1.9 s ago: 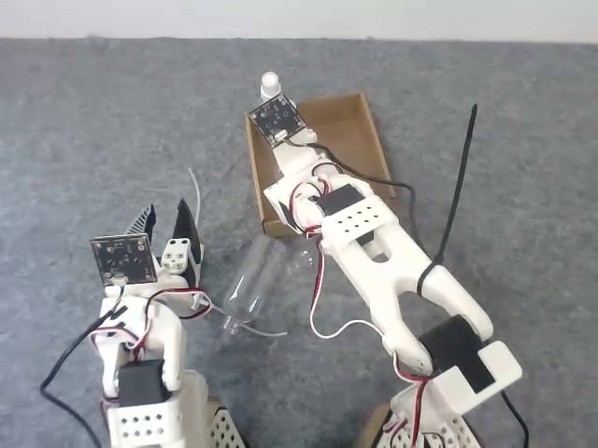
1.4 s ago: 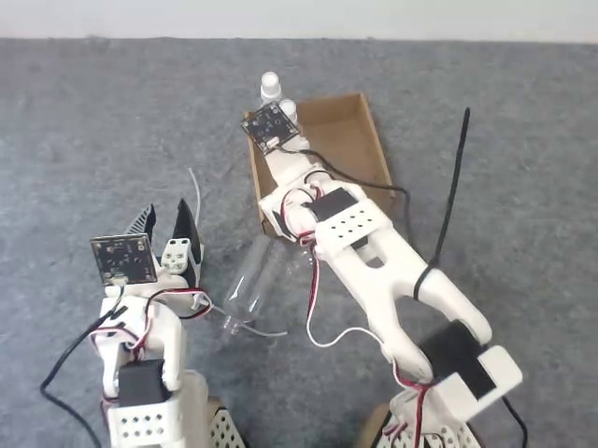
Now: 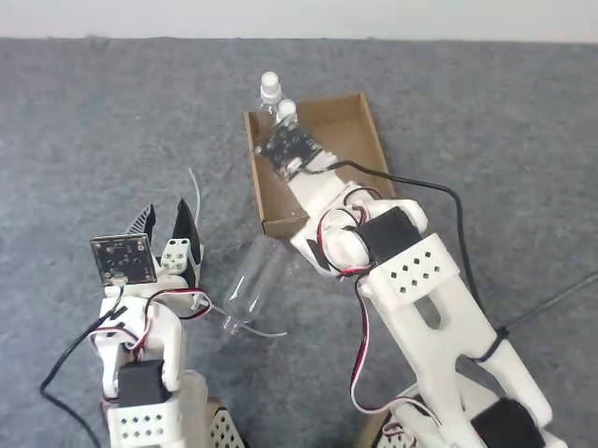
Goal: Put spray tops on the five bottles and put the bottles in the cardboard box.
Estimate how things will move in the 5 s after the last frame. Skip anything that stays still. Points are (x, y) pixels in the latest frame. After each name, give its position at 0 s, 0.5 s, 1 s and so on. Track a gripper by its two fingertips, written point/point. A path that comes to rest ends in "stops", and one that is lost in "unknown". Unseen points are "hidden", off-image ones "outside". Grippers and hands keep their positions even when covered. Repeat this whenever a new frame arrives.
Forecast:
right gripper: (300, 224)/(337, 200) (315, 267)/(329, 227) (318, 278)/(322, 238) (320, 279)/(322, 240) (316, 282)/(319, 243) (313, 286)/(315, 247) (311, 288)/(312, 249) (312, 288)/(313, 249) (310, 286)/(311, 250) (311, 286)/(313, 252) (313, 286)/(315, 254)

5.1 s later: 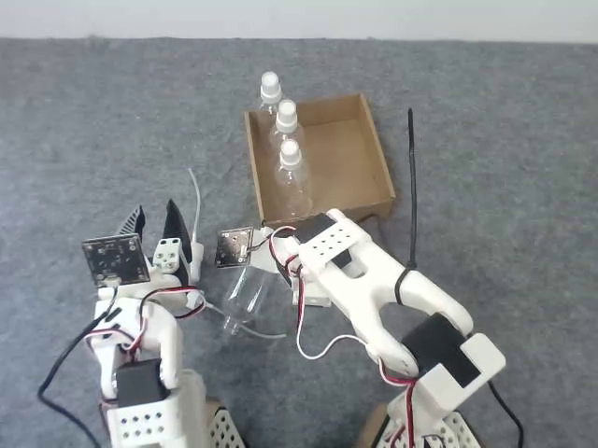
left gripper: (140, 205)/(171, 199) (140, 205)/(171, 199) (140, 205)/(171, 199) (132, 207)/(163, 200) (132, 207)/(163, 200) (132, 207)/(163, 200) (140, 203)/(170, 196) (179, 199)/(209, 196) (217, 203)/(247, 206) (234, 212)/(262, 218) (211, 217)/(241, 222)
right gripper: (313, 286)/(315, 255) (313, 284)/(315, 252) (313, 282)/(316, 249) (304, 289)/(311, 252) (291, 316)/(303, 276) (279, 314)/(302, 273) (273, 296)/(306, 259) (270, 288)/(306, 253) (272, 285)/(308, 250) (278, 281)/(313, 247) (286, 270)/(322, 238)

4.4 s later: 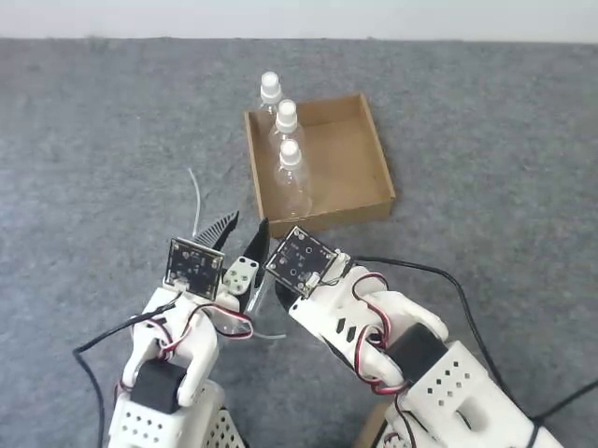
white spray top with tube: (215, 309) (215, 309) (215, 309) (215, 309) (215, 309) (215, 309) (207, 312) (200, 316) (193, 318) (189, 317) (183, 309)
left gripper: (238, 211)/(266, 217) (215, 216)/(245, 222) (192, 221)/(223, 226) (169, 226)/(202, 230) (161, 244)/(193, 241) (154, 260)/(188, 258) (159, 270)/(190, 264) (164, 279)/(192, 270) (168, 287)/(193, 276) (169, 290)/(187, 280) (164, 282)/(182, 273)
right gripper: (277, 283)/(311, 248) (285, 272)/(320, 240) (293, 262)/(329, 231) (301, 251)/(337, 222) (304, 245)/(341, 218) stops

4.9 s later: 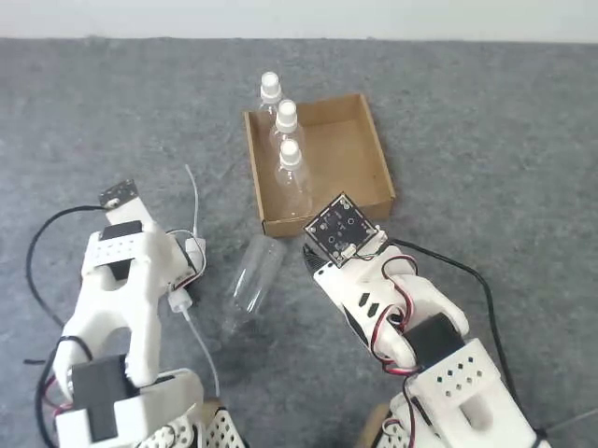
clear plastic bottle: hidden hidden hidden hidden hidden (322, 258) (316, 264) (309, 271) (305, 274) stops
white spray top with tube: (186, 315) (171, 283) (156, 250) (142, 222) (133, 203) (146, 188) (172, 197) (198, 206) (221, 212) (236, 216) (251, 225)
left gripper: (167, 288)/(185, 279) (151, 258)/(169, 247) (134, 228)/(153, 216) (115, 202)/(134, 188) (99, 183)/(119, 166) (108, 168)/(134, 150) (134, 176)/(162, 161) (159, 185)/(191, 172) (183, 189)/(217, 179) (202, 191)/(235, 181) (222, 202)/(255, 195)
right gripper: (304, 245)/(341, 218) (304, 245)/(341, 218) (304, 245)/(341, 218) (304, 245)/(341, 218) (302, 248)/(339, 220) (293, 261)/(332, 226) (286, 269)/(322, 233) (278, 276)/(312, 239) (274, 281)/(306, 244) stops

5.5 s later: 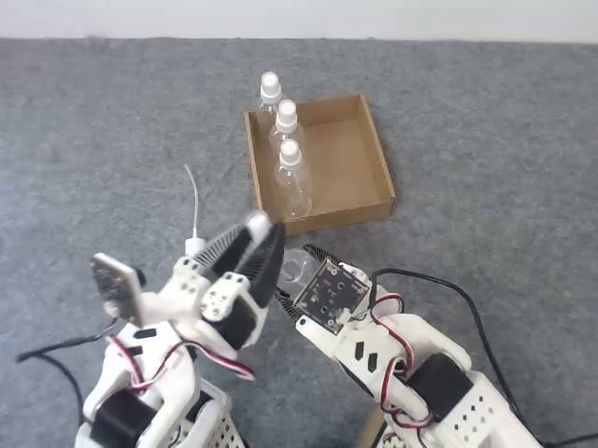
clear plastic bottle: (303, 275) (305, 274) (306, 273) (307, 272) (308, 272) (309, 271) (309, 271) (309, 271) (316, 265) (344, 238) (348, 208)
white spray top with tube: (272, 243) (287, 256) (292, 260) (293, 261) (295, 262) (296, 262) (296, 262) (295, 262) (303, 255) (334, 224) (340, 192)
left gripper: (250, 223)/(281, 222) (278, 237)/(306, 245) (282, 241)/(313, 260) (278, 243)/(316, 274) (275, 244)/(319, 288) (252, 236)/(308, 268) (223, 225)/(294, 240) (179, 221)/(241, 217) (181, 237)/(204, 229) (190, 238)/(200, 235) (190, 238)/(200, 234)
right gripper: (272, 284)/(305, 245) (279, 281)/(312, 244) (281, 279)/(313, 243) (281, 279)/(314, 242) (282, 278)/(314, 242) (282, 278)/(314, 241) (281, 278)/(314, 241) (281, 278)/(314, 241) (287, 270)/(321, 234) (309, 233)/(352, 200) (311, 202)/(357, 170)

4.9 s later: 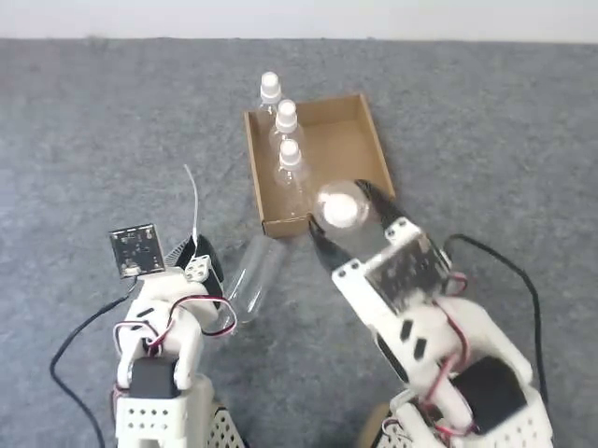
clear plastic bottle: (349, 222) (340, 149) (349, 108) (348, 106) (346, 108) (344, 110) (346, 112) (349, 114) (349, 115) (349, 109) (350, 106)
white spray top with tube: (341, 210) (335, 119) (349, 79) (348, 77) (346, 79) (345, 84) (347, 86) (353, 90) (352, 90) (353, 83) (354, 80)
right gripper: (309, 216)/(357, 180) (318, 147)/(359, 129) (326, 108)/(366, 96) (325, 102)/(364, 92) (323, 102)/(361, 94) (323, 107)/(360, 98) (324, 109)/(363, 99) (326, 110)/(369, 99) (329, 113)/(371, 102) (331, 112)/(373, 102) (334, 115)/(377, 105)

